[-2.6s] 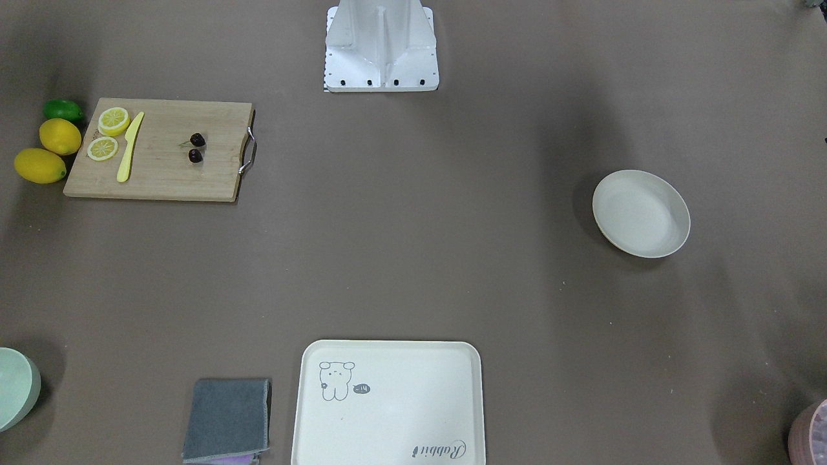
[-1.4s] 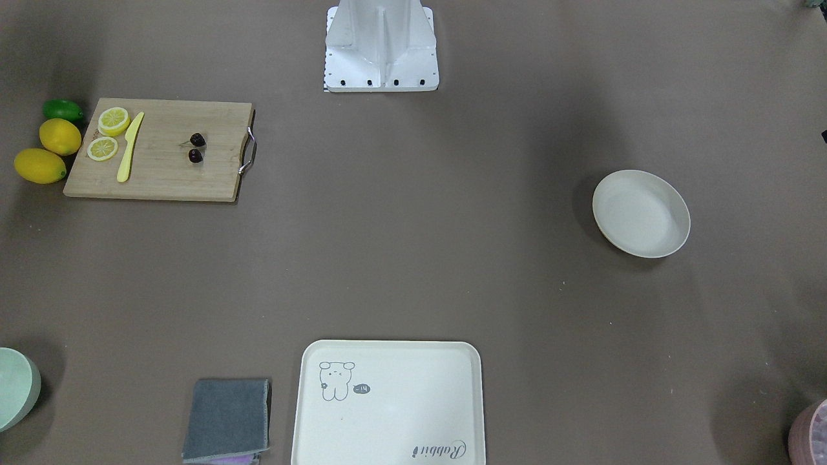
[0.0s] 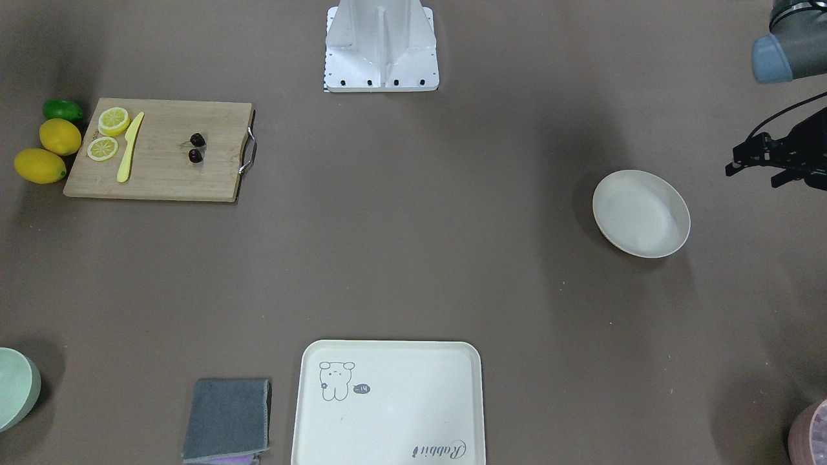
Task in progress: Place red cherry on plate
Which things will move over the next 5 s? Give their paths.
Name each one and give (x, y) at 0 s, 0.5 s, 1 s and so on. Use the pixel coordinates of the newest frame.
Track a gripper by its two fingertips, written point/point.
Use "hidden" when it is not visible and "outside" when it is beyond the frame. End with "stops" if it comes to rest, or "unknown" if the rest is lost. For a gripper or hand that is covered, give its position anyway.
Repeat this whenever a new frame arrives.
round cream plate: (641, 213) (641, 213) (641, 213) (641, 213) (620, 204) (596, 194) (570, 184) (490, 165) (433, 160) (411, 166) (400, 175)
robot's left gripper: (770, 182)/(727, 172) (725, 197)/(686, 188) (702, 203)/(666, 194) (690, 207)/(666, 201) (677, 204)/(675, 204) (663, 202)/(661, 201) (620, 186)/(619, 186) (526, 163)/(524, 162) (477, 157)/(475, 157) (459, 161)/(457, 161) (448, 175)/(446, 175)

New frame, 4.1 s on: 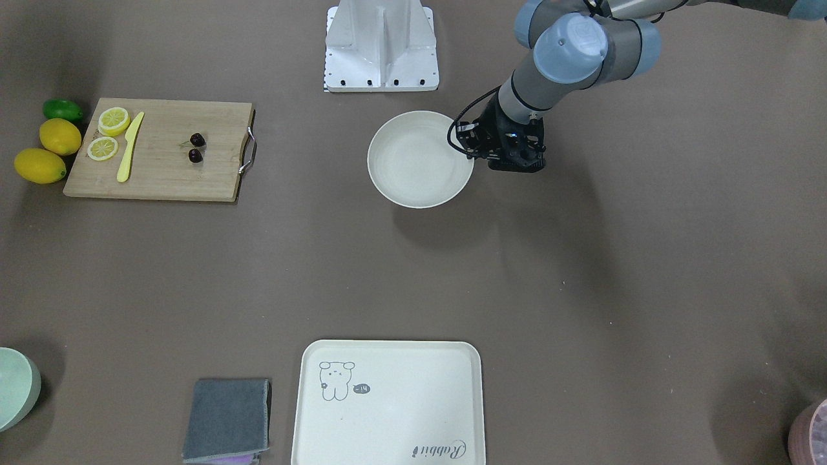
round cream plate: (420, 159) (409, 168) (399, 176) (393, 183) stops
robot's left gripper: (472, 156)/(470, 156) (455, 165)/(453, 164) (445, 179)/(443, 179) (439, 183)/(433, 182) (474, 182)/(440, 179) (587, 185)/(544, 179) (754, 189)/(713, 184) outside/(804, 169) outside/(811, 153) outside/(810, 149) outside/(809, 143)
robot's right gripper: outside outside outside outside outside outside outside outside outside outside (55, 92)/outside

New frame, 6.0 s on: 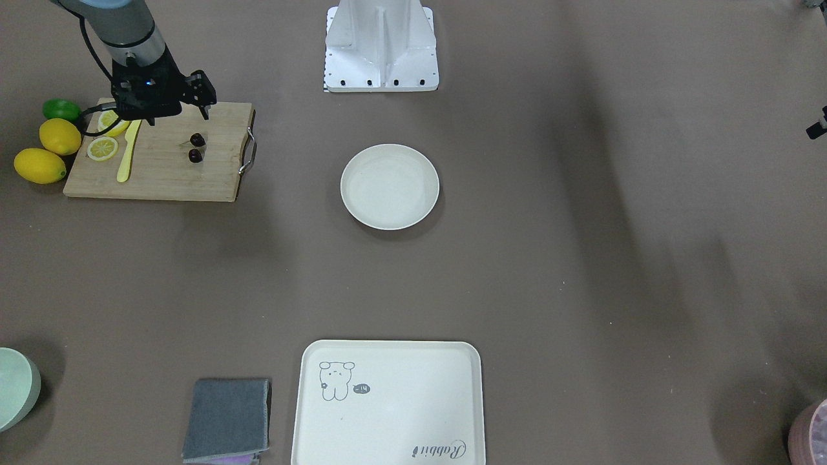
dark red cherry pair: (195, 147) (195, 147) (195, 147) (199, 146) (191, 139) (173, 130) (156, 121) (163, 118) (200, 121) (265, 140) (335, 163)
robot's left gripper: outside/(810, 135) outside/(815, 134) outside/(818, 132) outside/(822, 130) outside/(824, 130) outside/(826, 128) outside outside outside outside outside
robot's right gripper: (202, 115)/(152, 120) (216, 130)/(170, 135) (209, 145)/(171, 150) (216, 143)/(187, 147) (209, 133)/(199, 134) (203, 113)/(192, 114) (176, 95)/(163, 97) (152, 75)/(138, 77) (204, 88)/(190, 89) (292, 106)/(280, 107) (344, 140)/(332, 141)

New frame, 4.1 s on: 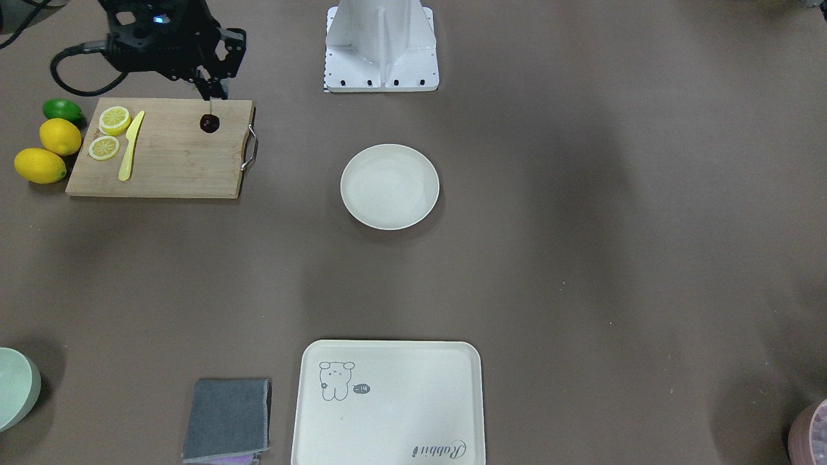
dark red cherry pair: (209, 121) (282, 146) (341, 165) (366, 175) (391, 184) (397, 193) (383, 202) (385, 192) (387, 182) stops
robot's right gripper: (224, 95)/(210, 96) (306, 114)/(293, 114) (353, 147)/(341, 148) (381, 172)/(370, 172) (417, 168)/(407, 169) (402, 179)/(393, 180) (392, 185)/(383, 187) (398, 178)/(389, 179) (398, 173)/(382, 176) (409, 149)/(365, 156) (307, 142)/(255, 151)

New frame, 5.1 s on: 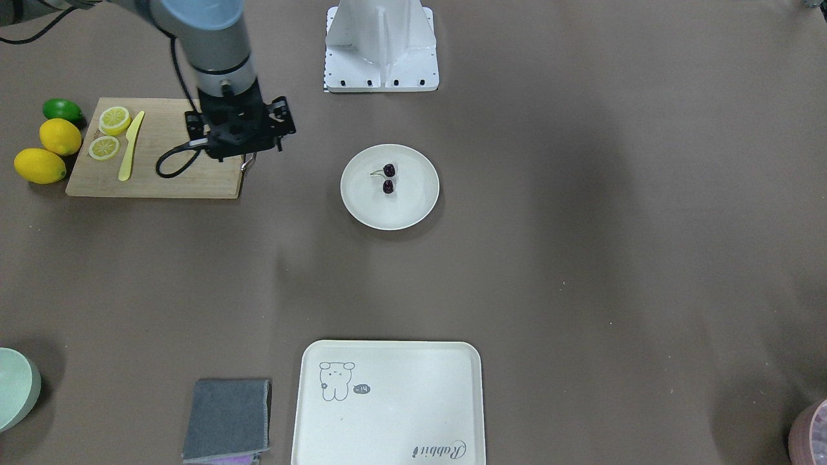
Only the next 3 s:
robot's right gripper: (275, 148)/(221, 158) (133, 189)/(71, 202) (0, 214)/outside outside outside outside outside

